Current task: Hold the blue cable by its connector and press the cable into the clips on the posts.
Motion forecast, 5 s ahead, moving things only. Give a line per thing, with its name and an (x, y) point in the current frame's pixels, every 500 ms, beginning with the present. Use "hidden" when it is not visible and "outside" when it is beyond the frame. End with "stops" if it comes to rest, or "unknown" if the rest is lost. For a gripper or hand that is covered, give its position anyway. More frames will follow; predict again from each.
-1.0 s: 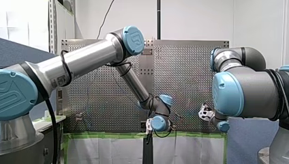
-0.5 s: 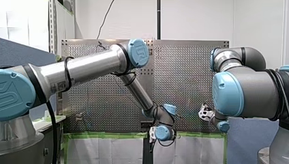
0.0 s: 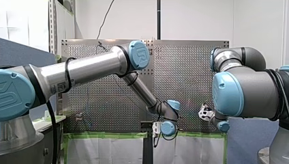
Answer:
robot's left gripper: (175, 128) (179, 120) (177, 122) (179, 118) (178, 121) (178, 120) (178, 120) (181, 116) (179, 105) (173, 97) (169, 91)

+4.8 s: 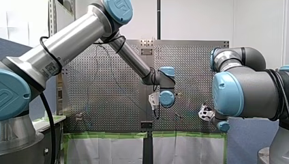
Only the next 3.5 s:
robot's left gripper: (171, 94) (167, 87) (163, 82) (158, 77) (152, 74) stops

